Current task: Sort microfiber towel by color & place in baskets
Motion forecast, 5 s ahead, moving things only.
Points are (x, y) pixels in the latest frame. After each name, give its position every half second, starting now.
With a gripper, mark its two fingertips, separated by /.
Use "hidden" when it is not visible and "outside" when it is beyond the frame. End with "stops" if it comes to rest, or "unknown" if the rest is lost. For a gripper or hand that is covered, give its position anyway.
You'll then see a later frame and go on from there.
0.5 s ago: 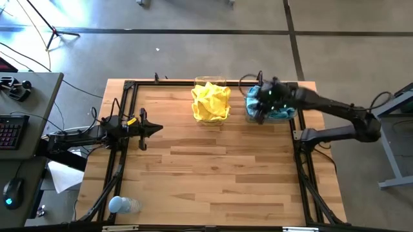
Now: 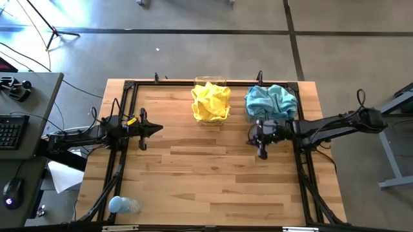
robot's right gripper: (245, 143)/(245, 143) (249, 152)/(249, 152) (253, 151)/(253, 151) (258, 147)/(258, 147) (261, 142)/(261, 142) stops

